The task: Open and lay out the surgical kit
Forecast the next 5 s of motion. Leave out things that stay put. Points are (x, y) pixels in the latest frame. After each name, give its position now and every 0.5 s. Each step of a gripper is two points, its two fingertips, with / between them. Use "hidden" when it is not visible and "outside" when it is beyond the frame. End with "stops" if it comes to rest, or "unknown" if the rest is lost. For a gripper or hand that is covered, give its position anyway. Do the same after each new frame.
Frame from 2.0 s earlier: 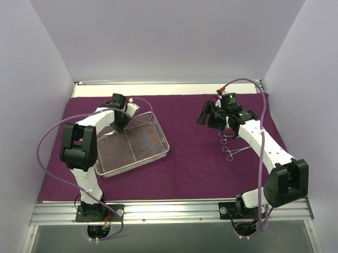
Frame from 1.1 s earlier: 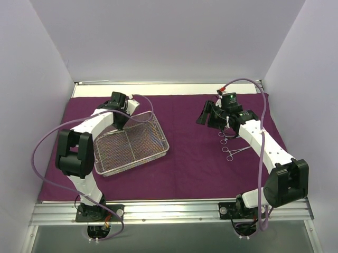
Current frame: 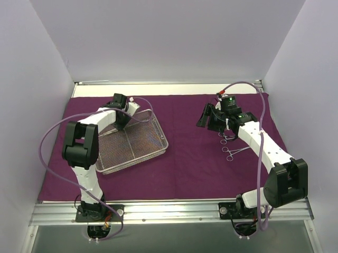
wire mesh tray: (129, 142) (129, 142) (129, 142) (128, 141) (128, 140) (127, 140) (127, 140) (127, 138) stops
long steel tweezers: (118, 129) (118, 129) (118, 129) (117, 129) (116, 128) (116, 128) (116, 128) (117, 126) (118, 123) stops
left gripper: (117, 130)/(121, 131) (114, 131)/(120, 135) (111, 133)/(119, 138) (109, 131)/(117, 137) (106, 128)/(114, 134) (107, 128)/(113, 132) (110, 128)/(114, 130) (112, 128)/(115, 129) (113, 130)/(117, 131) (112, 130)/(116, 132) (111, 133)/(118, 138)

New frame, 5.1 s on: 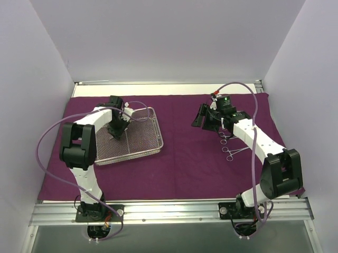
short steel tweezers: (118, 134) (119, 134) (118, 133) (117, 133) (129, 142) (142, 152) (154, 161) (153, 160) hidden hidden hidden
left gripper: (111, 134)/(119, 140) (111, 132)/(119, 138) (112, 132)/(118, 136) (112, 134)/(116, 136) (125, 142)/(128, 143) (140, 151)/(143, 150) (153, 159)/(155, 157) (152, 158)/(155, 156) (149, 151)/(148, 150) (143, 138)/(137, 141) (138, 126)/(125, 131)
right gripper: (192, 125)/(203, 129) (192, 125)/(203, 129) (192, 126)/(204, 129) (193, 126)/(204, 130) (183, 138)/(190, 136) (172, 152)/(174, 143) (161, 164)/(160, 151) (156, 164)/(154, 157) (170, 163)/(169, 160) (199, 161)/(200, 160) (228, 160)/(230, 160)

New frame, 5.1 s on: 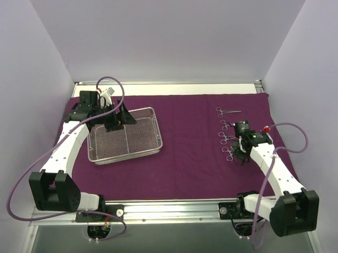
left gripper: (136, 123)/(123, 129) (124, 123)/(109, 131) (123, 124)/(109, 132) (126, 123)/(112, 130) (123, 119)/(108, 124) (108, 120)/(90, 130) (97, 124)/(80, 138) (96, 130)/(84, 139) (96, 133)/(86, 140) stops
right gripper: (236, 159)/(238, 160) (236, 166)/(239, 168) (235, 167)/(238, 169) (233, 161)/(239, 171) (193, 124)/(203, 128) (154, 121)/(165, 121) (124, 125)/(134, 122) (124, 124)/(130, 125) (128, 121)/(131, 125) (126, 122)/(130, 126) (123, 127)/(128, 131)

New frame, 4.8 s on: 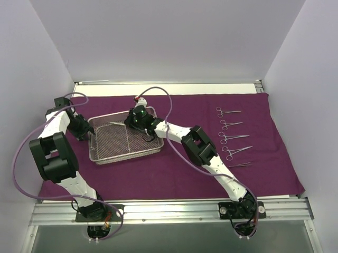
long steel tweezers: (119, 124) (119, 128) (119, 129) (119, 129) (121, 128) (121, 127) (127, 124) (135, 122) (138, 124) hidden hidden
left gripper: (95, 133)/(87, 140) (96, 134)/(87, 141) (99, 132)/(87, 141) (99, 132)/(87, 142) (99, 133)/(86, 143) (96, 129)/(84, 139) (111, 120)/(101, 132) (132, 115)/(125, 125) (134, 117)/(130, 121) (131, 122)/(128, 124) (125, 127)/(122, 129)
right gripper: (125, 123)/(129, 127) (121, 132)/(126, 135) (117, 127)/(123, 131) (117, 129)/(123, 135) (117, 126)/(122, 131) (120, 128)/(124, 131) (127, 126)/(131, 128) (134, 124)/(139, 126) (137, 126)/(141, 128) (138, 135)/(142, 136) (138, 147)/(142, 148)

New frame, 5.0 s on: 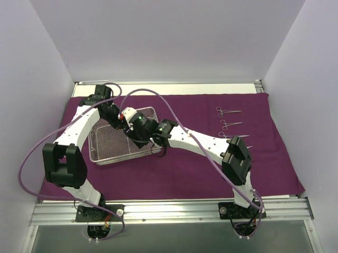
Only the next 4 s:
left gripper: (126, 127)/(123, 129) (122, 128)/(119, 130) (115, 117)/(107, 130) (117, 115)/(104, 127) (120, 116)/(106, 126) (122, 117)/(108, 127) (122, 117)/(109, 127) stops
right gripper: (138, 147)/(142, 148) (138, 144)/(142, 146) (155, 144)/(159, 145) (226, 142)/(229, 144) (241, 164)/(243, 165) (240, 169)/(243, 171) (238, 167)/(242, 171) (234, 158)/(242, 166) (231, 152)/(241, 162)

